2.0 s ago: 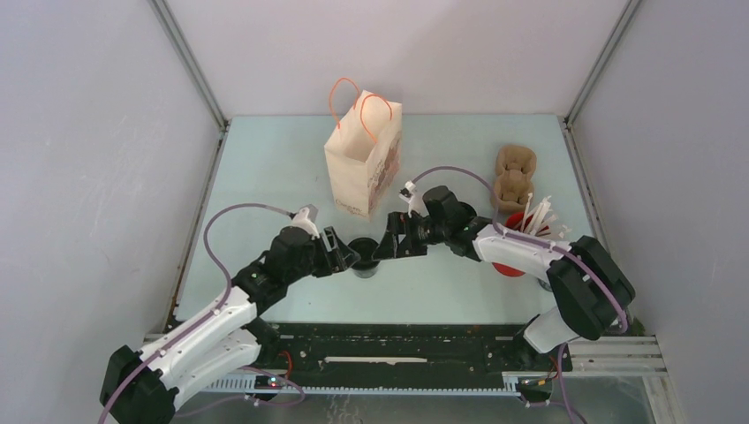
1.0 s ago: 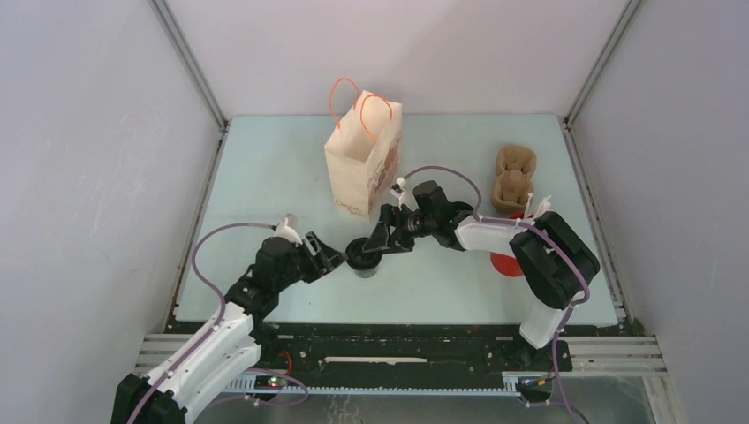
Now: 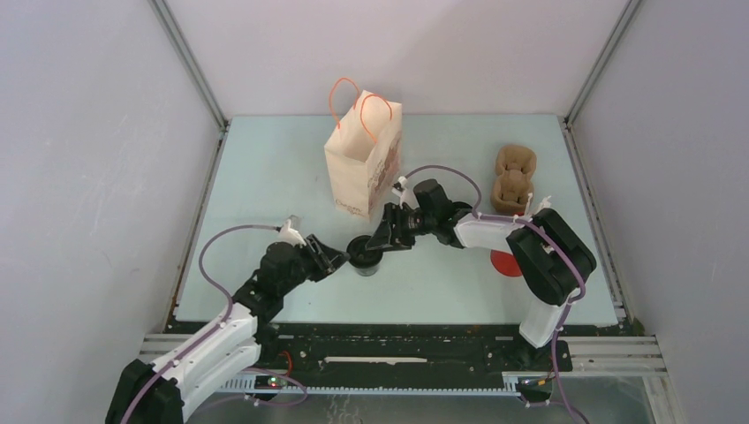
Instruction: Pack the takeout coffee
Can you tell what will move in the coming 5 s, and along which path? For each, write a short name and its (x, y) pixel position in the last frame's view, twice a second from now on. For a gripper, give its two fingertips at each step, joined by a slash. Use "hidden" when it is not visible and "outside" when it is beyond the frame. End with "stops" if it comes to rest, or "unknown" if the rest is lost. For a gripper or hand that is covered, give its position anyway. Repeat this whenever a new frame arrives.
black lidded coffee cup: (364, 255) (370, 248) (376, 240) (377, 241) (377, 248) (377, 248) (377, 248) (382, 243) (396, 227) (446, 158) (445, 164)
robot's left gripper: (341, 261)/(348, 257) (346, 257)/(352, 254) (356, 250)/(361, 247) (354, 250)/(364, 244) (333, 240)/(356, 234) (317, 245)/(342, 242) (304, 251)/(328, 248) stops
robot's right gripper: (366, 248)/(377, 250) (369, 242)/(380, 245) (375, 232)/(386, 234) (377, 232)/(388, 234) (379, 241)/(397, 244) (378, 238)/(402, 231) (365, 248)/(391, 231) (367, 248)/(389, 233) (386, 227)/(408, 215) (442, 147)/(466, 147) (436, 158)/(460, 156)

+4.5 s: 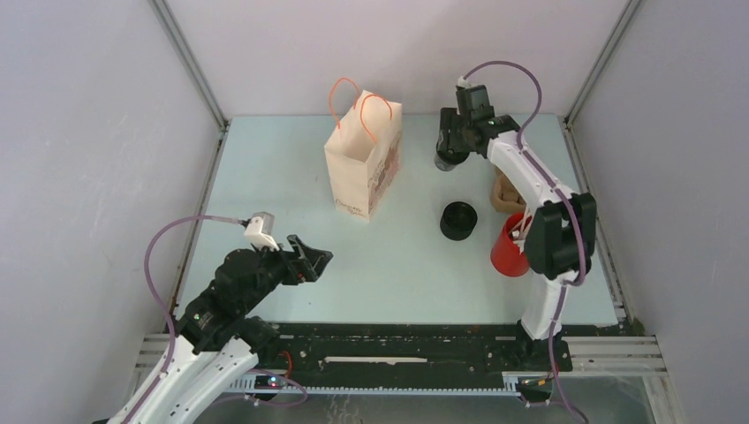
brown pulp cup carrier: (514, 178) (514, 178) (514, 178) (514, 178) (514, 178) (513, 179) (513, 179) (513, 180) (511, 180) (496, 179) (496, 180)
robot's left gripper: (304, 254)/(330, 252) (306, 255)/(332, 253) (306, 237)/(334, 238) (307, 217)/(338, 224) (302, 214)/(334, 223) stops
robot's right gripper: (442, 146)/(466, 146) (435, 158)/(461, 156) (442, 146)/(474, 144) (496, 156)/(519, 162) (493, 175)/(509, 179) (492, 178)/(505, 182) (499, 180)/(500, 180) (506, 178)/(507, 178) (511, 172)/(511, 172) (487, 176)/(487, 176) (488, 179)/(488, 179)

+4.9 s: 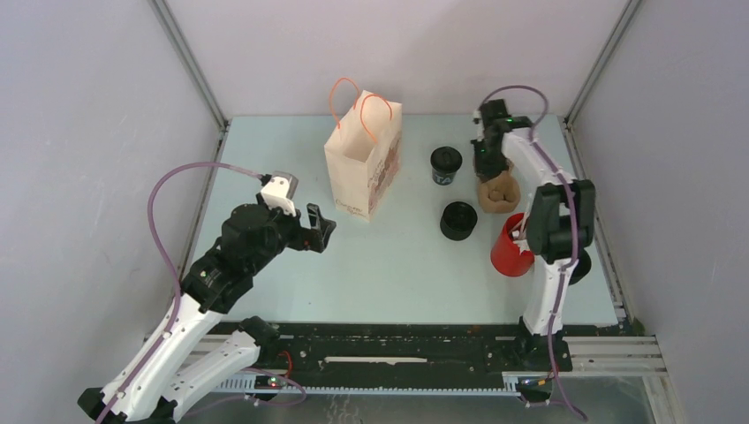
robot's right gripper: (485, 180)/(485, 180) (482, 180)/(482, 180) (470, 181)/(489, 185) (468, 190)/(480, 192) (471, 192)/(475, 193) (496, 193)/(500, 193) (482, 185)/(492, 187) (484, 185)/(491, 187) (489, 185)/(489, 185) (491, 173)/(491, 173) (492, 180)/(492, 180)

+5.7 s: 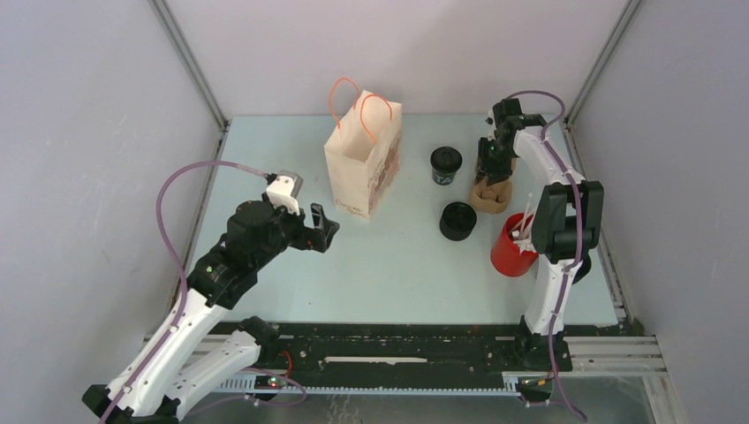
robot's right gripper: (478, 182)/(488, 184) (477, 188)/(487, 190) (473, 191)/(480, 192) (476, 192)/(477, 193) (481, 191)/(482, 191) (487, 185)/(487, 185) (492, 177)/(492, 177) (486, 181)/(486, 181) (486, 175)/(486, 175) (498, 178)/(498, 178) (504, 178)/(504, 178)

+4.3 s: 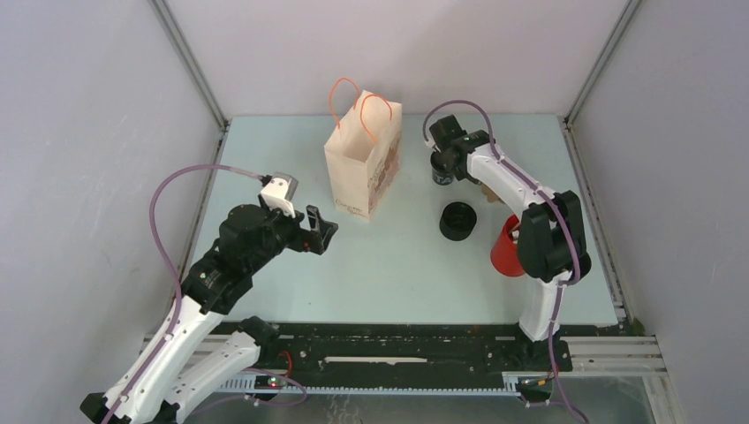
robot's left gripper: (304, 215)/(335, 224) (306, 215)/(336, 225) (307, 215)/(337, 225) (310, 215)/(340, 226) (344, 221)/(365, 234) (376, 234)/(392, 246) (442, 236)/(451, 238) (460, 209)/(470, 208) (461, 195)/(468, 192) (468, 199)/(475, 197) (472, 196)/(476, 195)
robot's right gripper: (495, 171)/(495, 171) (503, 183)/(503, 183) (503, 178)/(503, 178) (503, 176)/(503, 176) (488, 183)/(488, 183) (482, 190)/(482, 190) stops

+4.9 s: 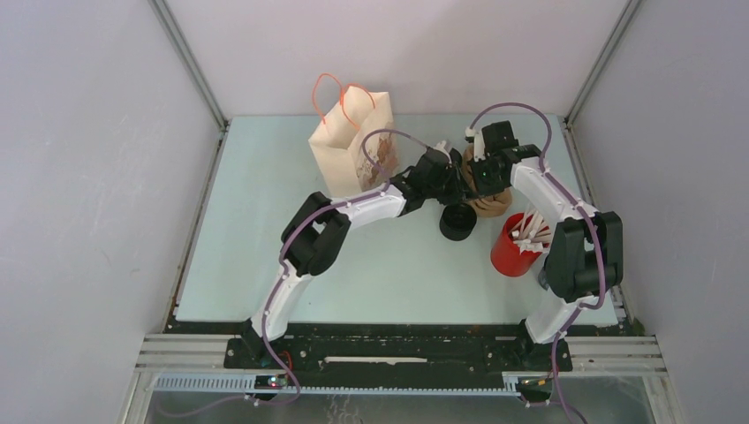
robot's left gripper: (472, 196)/(476, 195) (470, 197)/(475, 195) (474, 194)/(479, 192) (465, 198)/(477, 195) (458, 201)/(476, 198) (459, 201)/(476, 200) (458, 202)/(474, 201) (461, 201)/(476, 200) stops
robot's right gripper: (480, 195)/(480, 195) (480, 196)/(480, 196) (487, 189)/(487, 189) (482, 192)/(482, 192) (479, 192)/(479, 192) (481, 187)/(481, 187) (485, 190)/(485, 190) (491, 184)/(491, 184) (475, 196)/(475, 196) (468, 193)/(481, 193) (489, 185)/(511, 188)

